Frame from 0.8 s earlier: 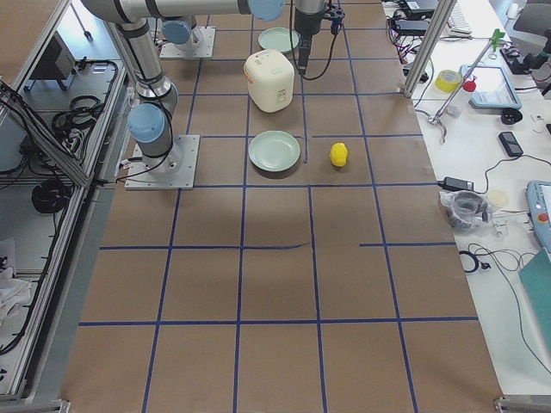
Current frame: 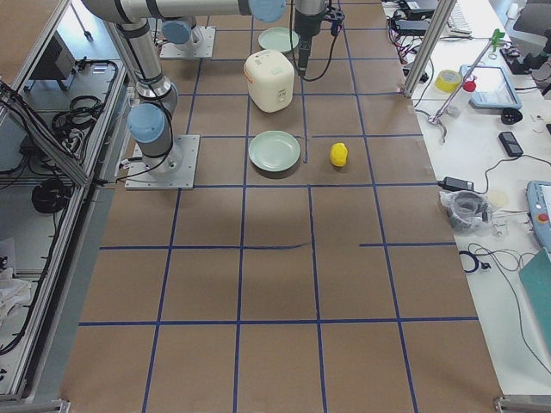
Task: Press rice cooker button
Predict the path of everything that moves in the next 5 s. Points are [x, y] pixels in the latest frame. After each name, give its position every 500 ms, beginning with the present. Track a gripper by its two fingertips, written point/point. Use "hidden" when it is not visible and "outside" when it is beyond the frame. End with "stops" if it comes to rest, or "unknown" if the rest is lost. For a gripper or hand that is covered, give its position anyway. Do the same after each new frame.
robot gripper: [301, 76]/[303, 76] [300, 77]/[302, 77] [300, 78]/[301, 78] [299, 71]/[301, 71] [292, 69]/[294, 69] [284, 67]/[286, 67] [279, 66]/[281, 66] [279, 69]/[281, 69] [279, 71]/[281, 71] [283, 66]/[284, 66] [289, 56]/[291, 56]

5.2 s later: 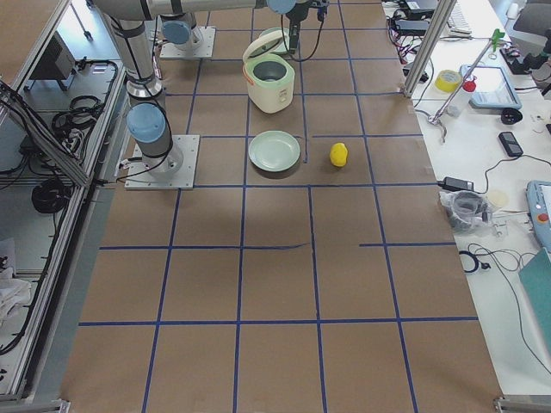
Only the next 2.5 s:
robot gripper: [291, 53]/[293, 53] [295, 58]/[297, 58] [299, 64]/[301, 64] stops

